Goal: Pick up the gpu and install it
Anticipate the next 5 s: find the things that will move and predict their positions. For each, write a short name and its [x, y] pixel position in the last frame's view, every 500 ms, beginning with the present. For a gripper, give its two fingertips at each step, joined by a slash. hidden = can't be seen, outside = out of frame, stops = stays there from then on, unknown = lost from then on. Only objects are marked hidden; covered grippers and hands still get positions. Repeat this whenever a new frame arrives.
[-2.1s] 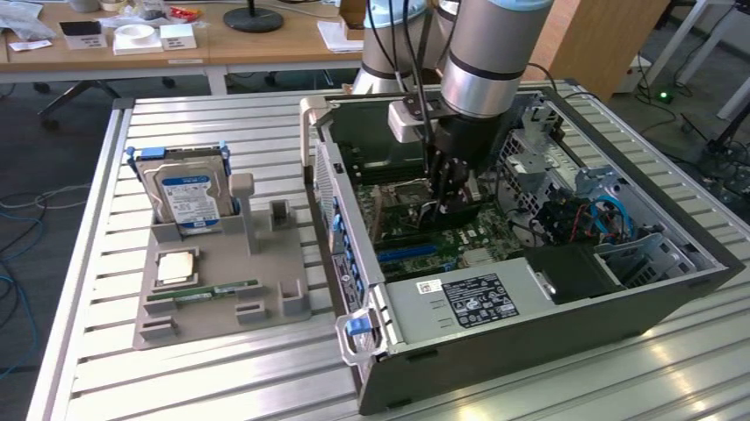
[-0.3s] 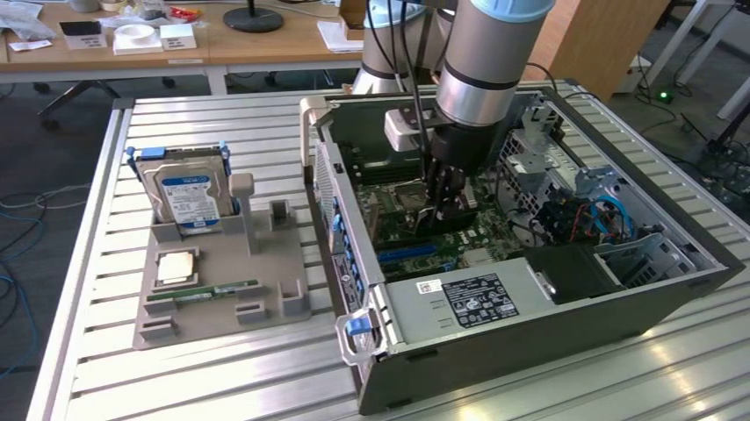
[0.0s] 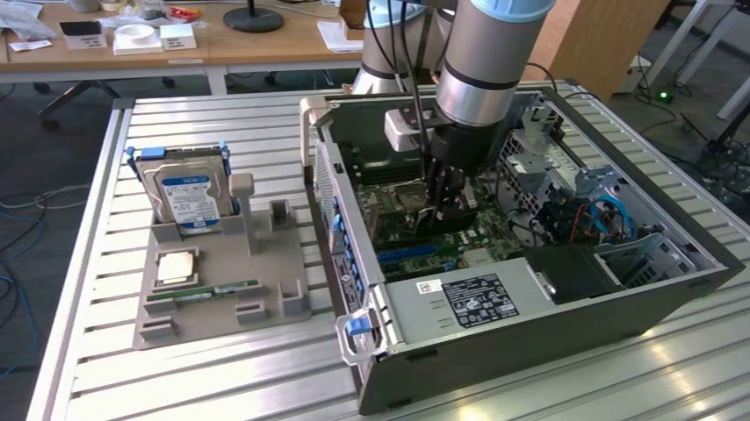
black graphics card: [445, 221] [444, 223] [443, 224] [442, 225] [440, 226] [439, 227] [437, 228] [435, 229] stops
gripper: [431, 216]/[435, 225] [429, 218]/[434, 226] [429, 219]/[433, 228] [427, 220]/[431, 229] [425, 220]/[430, 229] [424, 221]/[428, 230] [422, 221]/[426, 230] [420, 222]/[425, 230] stops

